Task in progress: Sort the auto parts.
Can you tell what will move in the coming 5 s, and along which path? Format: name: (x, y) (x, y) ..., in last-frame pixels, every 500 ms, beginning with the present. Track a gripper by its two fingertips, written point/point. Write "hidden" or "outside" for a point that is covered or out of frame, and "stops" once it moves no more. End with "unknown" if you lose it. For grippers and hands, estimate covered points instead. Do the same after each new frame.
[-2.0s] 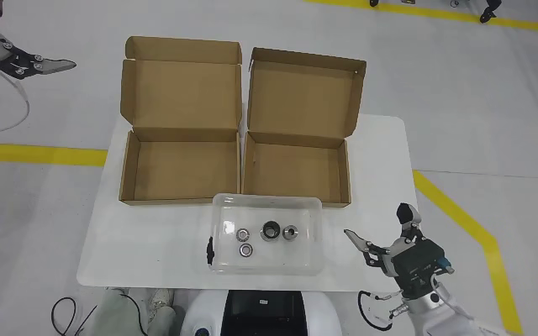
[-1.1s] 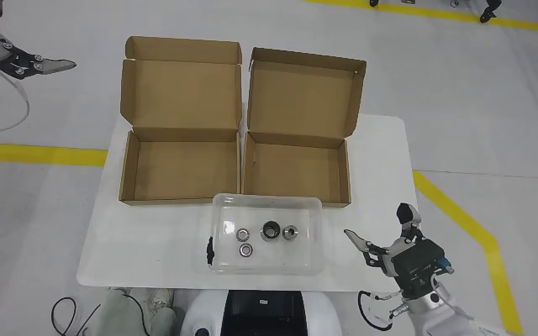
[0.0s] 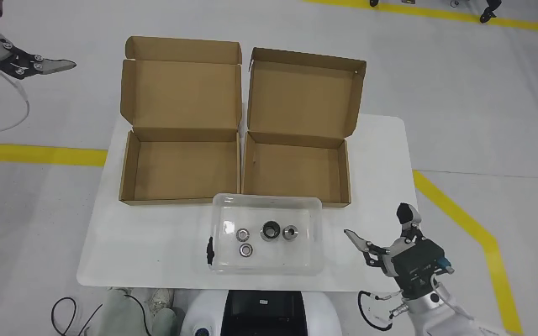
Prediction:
large dark cylindrical bearing: (271, 231) (271, 231) (271, 231) (271, 231) (271, 231) (271, 231) (271, 231) hidden hidden hidden (261, 225)
robot's right gripper: (342, 235)/(401, 203) (342, 235)/(401, 203) (319, 242)/(367, 202) (272, 250)/(300, 199) (268, 250)/(294, 198) (266, 257)/(287, 205) (264, 251)/(277, 216) (261, 253)/(276, 215) (261, 244)/(271, 219) (261, 241)/(267, 224) (254, 236)/(261, 218)

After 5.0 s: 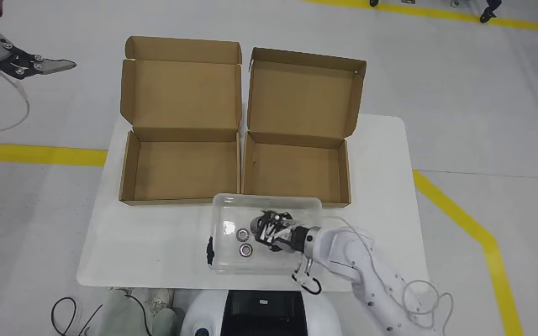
large dark cylindrical bearing: (261, 225) (247, 214) (239, 190) (241, 160) (252, 140) (257, 139) (262, 147) (267, 156) (268, 162) (267, 166) (267, 169)
robot's right gripper: (254, 236)/(261, 218) (239, 227)/(248, 207) (230, 204)/(240, 180) (233, 177)/(245, 148) (245, 158)/(259, 125) (248, 159)/(261, 127) (254, 159)/(266, 136) (258, 165)/(270, 150) (258, 166)/(269, 153) (255, 169)/(266, 158) (254, 173)/(270, 158)

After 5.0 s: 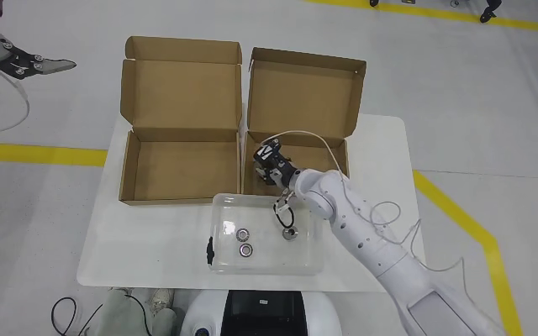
silver metal cylinder: (290, 233) (290, 233) (290, 233) hidden hidden hidden hidden hidden (272, 221) (261, 197) (251, 168)
robot's right gripper: (254, 173)/(270, 158) (251, 171)/(268, 154) (247, 207)/(258, 184) (266, 243)/(273, 219) (277, 248)/(286, 224) (280, 251)/(290, 224) (282, 253)/(292, 228) (281, 242)/(284, 235) (266, 236)/(268, 227) (254, 207)/(257, 198) (244, 179)/(247, 168)

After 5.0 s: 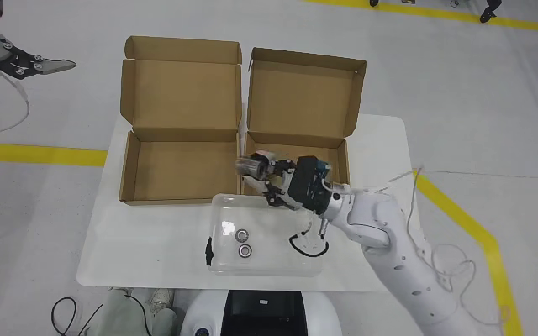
silver metal cylinder: (251, 168) (236, 131) (226, 114) (240, 122) (269, 135) (289, 156) (290, 171) (289, 174) (288, 176) (288, 176) hidden
robot's right gripper: (244, 179)/(247, 168) (228, 146)/(234, 132) (214, 132)/(222, 114) (226, 134)/(234, 120) (260, 140)/(267, 131) (284, 162)/(290, 157) (281, 176)/(287, 171) (281, 179)/(286, 175) (280, 179)/(290, 172) (278, 177)/(291, 167) (263, 179)/(279, 162)

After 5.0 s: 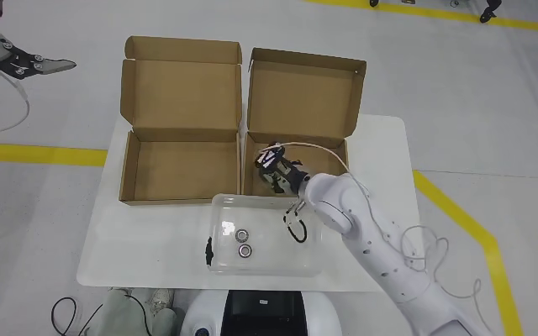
robot's right gripper: (263, 179)/(279, 162) (237, 214)/(248, 187) (237, 240)/(247, 213) (237, 241)/(246, 214) (237, 243)/(247, 214) (232, 261)/(240, 225) (230, 261)/(238, 228) (234, 254)/(243, 226) (235, 249)/(243, 226) (237, 236)/(238, 232) (228, 233)/(230, 229)

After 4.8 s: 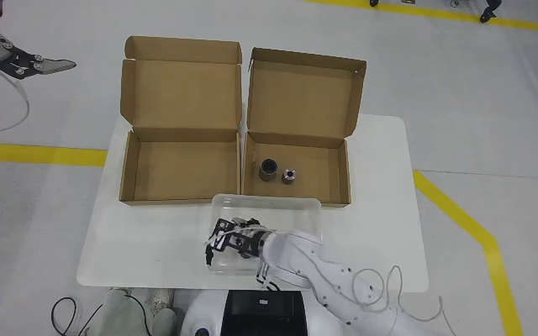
small tapered roller bearing: hidden (232, 222) (230, 206) (224, 183) (215, 155) (205, 141) (203, 139) (215, 125) (231, 109) (241, 96) (233, 100)
robot's right gripper: (233, 235)/(234, 231) (227, 229)/(229, 224) (224, 216)/(226, 211) (221, 193)/(223, 188) (210, 163)/(212, 158) (199, 148)/(200, 142) (198, 149)/(200, 143) (204, 145)/(206, 139) (235, 108)/(237, 101) (246, 106)/(246, 98) (245, 106)/(245, 98)

